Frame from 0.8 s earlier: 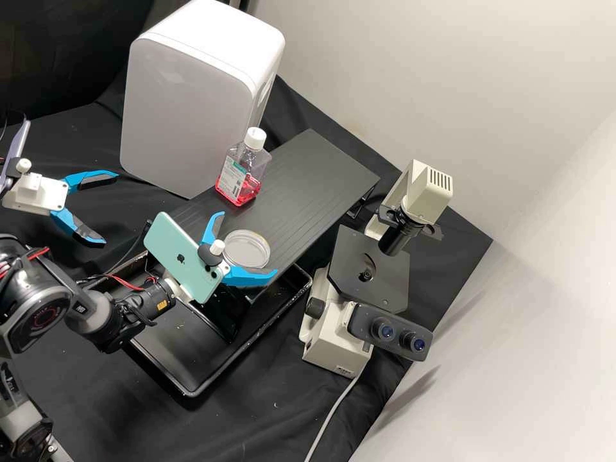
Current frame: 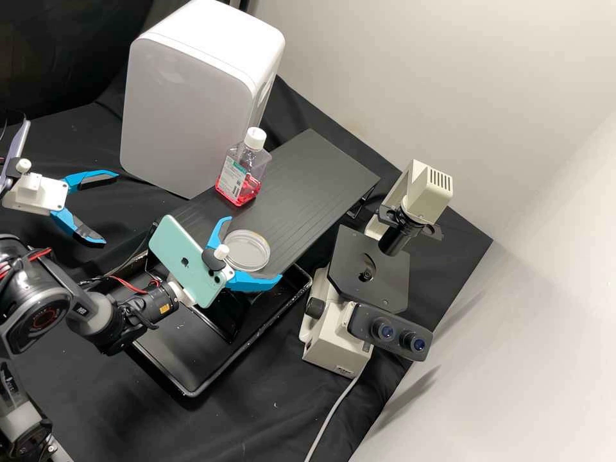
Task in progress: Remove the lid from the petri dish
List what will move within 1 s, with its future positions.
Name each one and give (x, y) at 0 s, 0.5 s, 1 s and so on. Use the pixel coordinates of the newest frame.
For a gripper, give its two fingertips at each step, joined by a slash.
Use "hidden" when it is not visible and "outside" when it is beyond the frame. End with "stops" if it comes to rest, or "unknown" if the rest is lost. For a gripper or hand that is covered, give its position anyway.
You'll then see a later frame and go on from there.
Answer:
robot's right gripper: (273, 270)/(235, 225) (274, 269)/(235, 226) (280, 284)/(229, 224)

